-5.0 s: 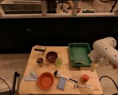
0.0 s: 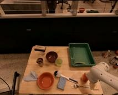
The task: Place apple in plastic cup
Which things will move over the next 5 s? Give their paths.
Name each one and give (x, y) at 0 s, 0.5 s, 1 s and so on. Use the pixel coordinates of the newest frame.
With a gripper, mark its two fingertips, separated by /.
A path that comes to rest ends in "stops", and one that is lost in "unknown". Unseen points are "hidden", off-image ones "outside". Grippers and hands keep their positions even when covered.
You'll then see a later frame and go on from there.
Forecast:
red apple: (85, 78) (85, 81) (85, 82) (85, 82) stops
robot's right gripper: (92, 88)/(85, 74) (92, 89)/(85, 75) (92, 90)/(85, 76) (92, 91)/(85, 77) (92, 89)/(85, 75) (90, 88)/(83, 75) (87, 84)/(84, 79) (86, 82)/(86, 81) (87, 81)/(86, 79) (86, 81)/(84, 78) (87, 83)/(83, 75)

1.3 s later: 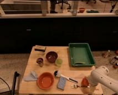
red apple: (85, 82) (85, 82) (85, 82) (85, 82) (85, 82) (85, 81) (85, 81) (85, 81) (84, 81) (83, 80) (82, 79)
robot's right gripper: (92, 91)/(85, 77) (92, 90)/(85, 76) (91, 89)/(84, 75) (88, 85)/(84, 77) (86, 82)/(86, 81) (87, 81)/(87, 80) (86, 82)/(84, 78) (86, 82)/(83, 76) (84, 79)/(82, 75) (82, 75)/(81, 74) (80, 73)/(80, 72)

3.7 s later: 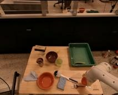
red apple: (85, 81) (84, 80) (83, 80) (82, 79) (80, 78) (79, 77) (78, 76) (77, 76) (76, 75) (75, 74) (73, 73)
robot's right gripper: (87, 83)/(83, 75) (83, 77)/(82, 75) (81, 74)/(80, 73) (79, 72)/(78, 71) (77, 71)/(76, 70) (75, 71)/(75, 70) (74, 70)/(74, 69) (73, 70)/(73, 69) (73, 71)/(73, 70) stops

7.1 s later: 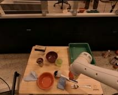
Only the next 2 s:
red apple: (72, 75) (72, 76) (72, 70) (66, 65) (62, 61)
robot's right gripper: (72, 73)/(71, 72) (71, 73)/(71, 72) (71, 68)/(70, 67) (66, 63)/(66, 63) (60, 59)/(59, 58)

